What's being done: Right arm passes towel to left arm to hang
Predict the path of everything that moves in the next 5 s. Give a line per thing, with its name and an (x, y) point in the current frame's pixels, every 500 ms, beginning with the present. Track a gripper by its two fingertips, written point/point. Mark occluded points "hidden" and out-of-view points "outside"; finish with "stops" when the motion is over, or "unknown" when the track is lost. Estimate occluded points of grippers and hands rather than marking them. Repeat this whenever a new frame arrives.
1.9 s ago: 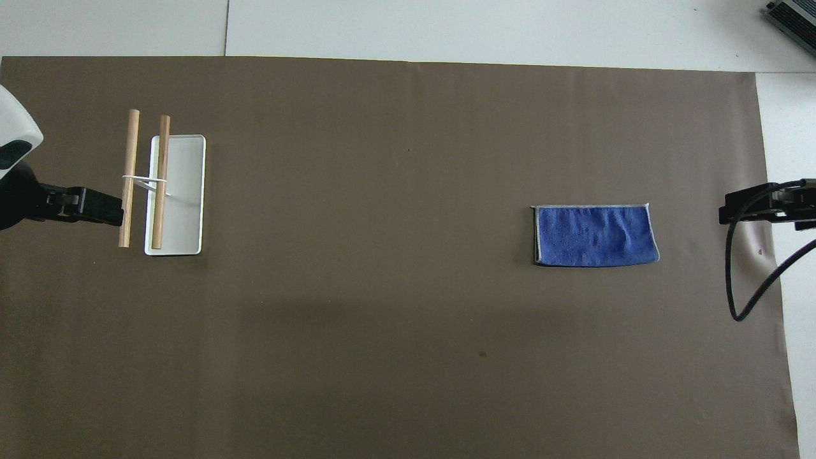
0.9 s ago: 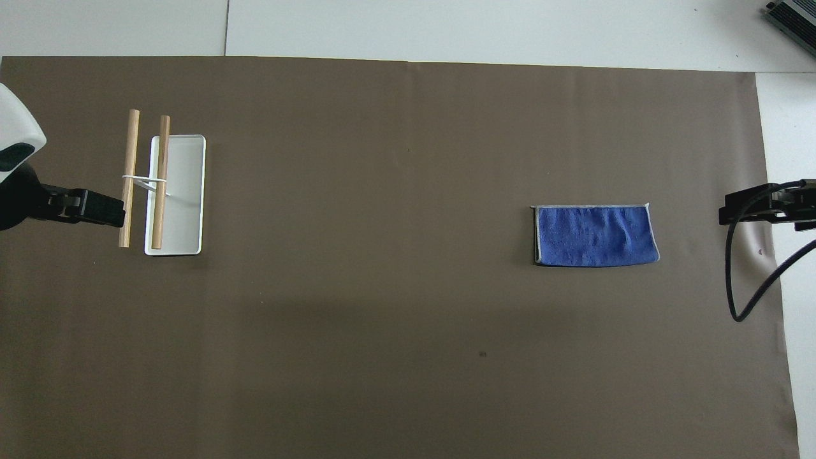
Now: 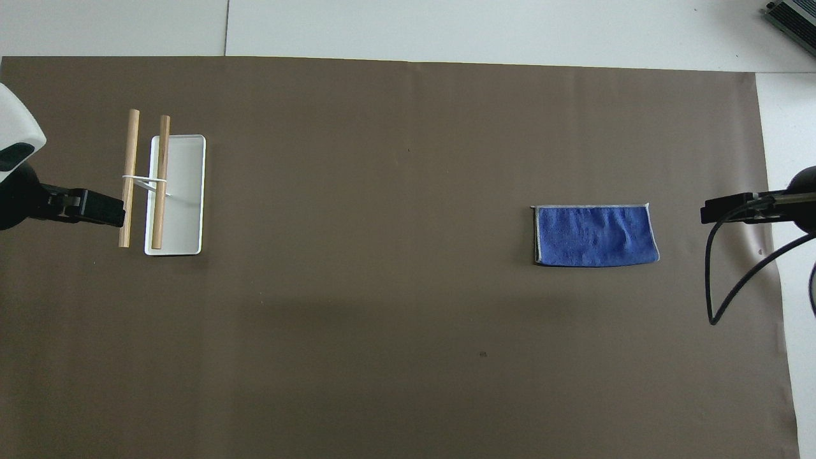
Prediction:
blue towel: (595, 236) (595, 236) (595, 236) (595, 236) (595, 236) (595, 235) (592, 232) (589, 225) (598, 213) (542, 192) (475, 184)
robot's left gripper: (117, 217)/(45, 211) (117, 217)/(45, 211) (117, 216)/(45, 211) (117, 216)/(44, 210) (117, 214)/(44, 209) (117, 214)/(44, 208) (117, 213)/(45, 207) (119, 212)/(47, 206) (122, 211)/(51, 205) (141, 210)/(75, 206) (175, 193)/(117, 193)
robot's right gripper: (771, 214)/(705, 215) (703, 220)/(652, 226) (678, 219)/(636, 222) (647, 218)/(607, 225) (627, 224)/(587, 232) (626, 224)/(587, 232) (617, 225)/(591, 230) (604, 226)/(599, 227) (611, 210)/(606, 211) (562, 187)/(557, 187) (480, 178)/(477, 176)

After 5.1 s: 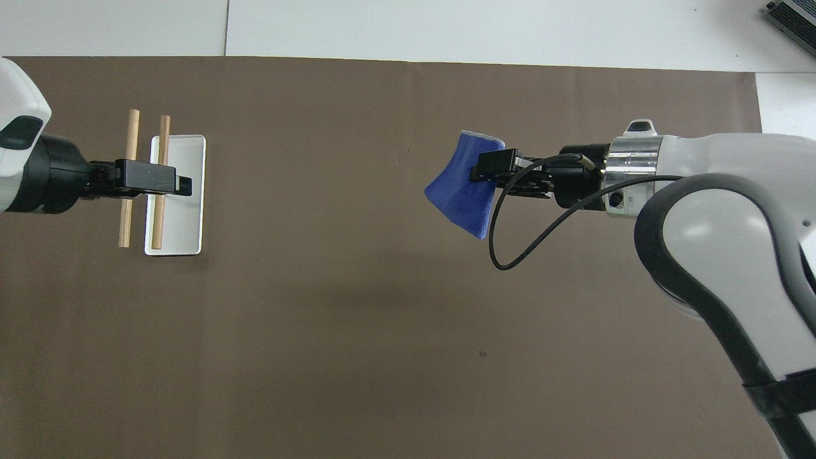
blue towel: (465, 184) (378, 175) (320, 181) (319, 180) (314, 182) (311, 181) (316, 172) (278, 191) (249, 204) (212, 186) (174, 177)
robot's left gripper: (181, 189)/(125, 191) (232, 169)/(190, 200) (264, 142)/(240, 197) (276, 138)/(261, 201) (296, 138)/(291, 208) (299, 149)/(298, 178) (288, 161)/(288, 163) (266, 161)/(266, 163) (240, 169)/(240, 170) (200, 161)/(200, 162) (143, 148)/(143, 149)
robot's right gripper: (472, 176)/(468, 174) (382, 158)/(380, 153) (326, 159)/(325, 152) (322, 156)/(322, 150) (318, 157)/(318, 151) (315, 159)/(315, 153) (325, 156)/(325, 146) (397, 162)/(370, 138) (504, 150)/(463, 140) (560, 169)/(509, 165) (646, 183)/(584, 177)

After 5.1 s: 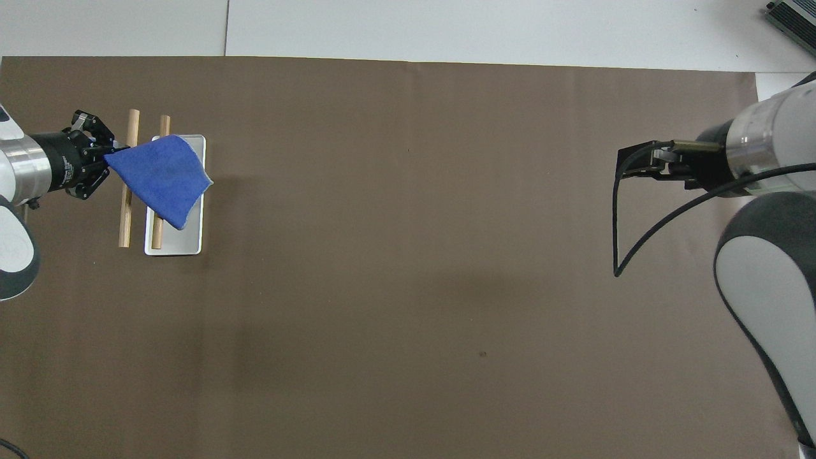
blue towel: (163, 176) (135, 175) (138, 176) (151, 177) stops
robot's left gripper: (128, 147)/(127, 149) (78, 152)/(78, 153) (74, 152)/(72, 161) (70, 131)/(59, 179) (53, 111)/(23, 153) (107, 135)/(45, 149) (131, 186)/(65, 183) (109, 198)/(38, 193) (96, 193)/(21, 188) (95, 200)/(22, 196) (92, 208)/(18, 207)
robot's right gripper: (680, 181)/(617, 171) (788, 208)/(718, 196) (784, 221)/(714, 210) (800, 223)/(728, 212) (791, 225)/(721, 215) (792, 224)/(722, 213) (788, 224)/(718, 214) (782, 222)/(711, 215) stops

